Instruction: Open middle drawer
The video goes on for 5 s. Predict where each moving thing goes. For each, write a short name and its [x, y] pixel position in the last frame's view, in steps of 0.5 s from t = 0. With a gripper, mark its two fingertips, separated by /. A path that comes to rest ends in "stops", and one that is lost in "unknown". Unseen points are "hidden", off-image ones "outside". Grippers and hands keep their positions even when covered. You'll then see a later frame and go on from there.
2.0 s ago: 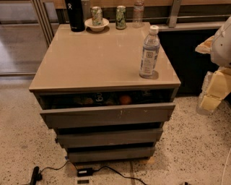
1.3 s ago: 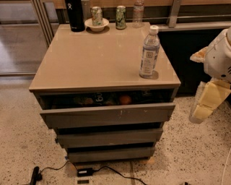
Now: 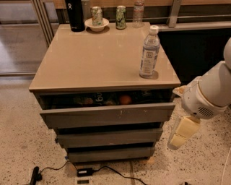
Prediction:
robot gripper: [173, 91]/[171, 147] [170, 99]/[168, 153] [164, 110]/[162, 163] [156, 120]/[152, 172] [150, 127]/[144, 178] [145, 133]/[137, 183] [140, 138]/[129, 184] [138, 139]/[126, 184] [138, 138]/[126, 184] [138, 139]/[124, 184] [136, 138]/[122, 181]

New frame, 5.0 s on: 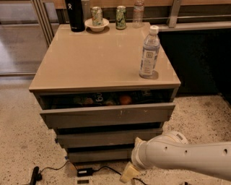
robot gripper: [136, 138]/[122, 181] [131, 147]/[123, 169] [128, 151]/[124, 163] [127, 153]/[124, 160] [125, 154]/[125, 156] [123, 151]/[123, 154] [122, 150]/[122, 152] [122, 147]/[122, 149] [121, 145]/[121, 147] [120, 143]/[120, 145] [120, 140]/[120, 142]

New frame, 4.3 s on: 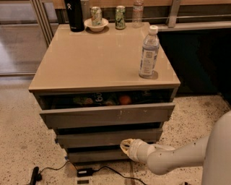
robot gripper: [121, 143]/[120, 146] [120, 141]/[120, 143] [120, 138]/[119, 141] [120, 136]/[119, 138] [119, 133]/[118, 136] [119, 131]/[119, 134] [119, 130]/[119, 133] [119, 129]/[118, 132] [119, 128]/[119, 131] [119, 127]/[118, 130] [119, 126]/[118, 129]

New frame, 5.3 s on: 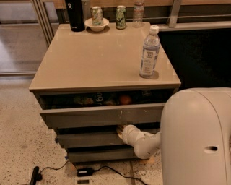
grey wooden drawer: [109, 136] [109, 136] [109, 136] [109, 137] [109, 138] [109, 138] [109, 139] [109, 140] [109, 141] [110, 145] [110, 148]
robot gripper: [118, 126]/[117, 130] [117, 126]/[117, 130] [117, 126]/[117, 130] [118, 127]/[117, 131] [119, 128]/[118, 132] [120, 128]/[119, 132] [119, 129]/[119, 133] [119, 129]/[119, 134] [119, 130]/[119, 135] [120, 128]/[119, 142] [121, 126]/[120, 148]

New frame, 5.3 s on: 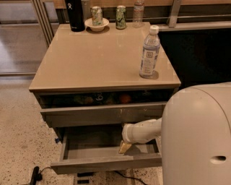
robot gripper: [122, 124]/[120, 152] [121, 125]/[119, 148] [119, 125]/[118, 144] [119, 130]/[118, 143] [120, 134]/[119, 141] [121, 138]/[120, 142] [123, 143]/[123, 147] [124, 146]/[124, 150] [124, 148]/[124, 152] stops

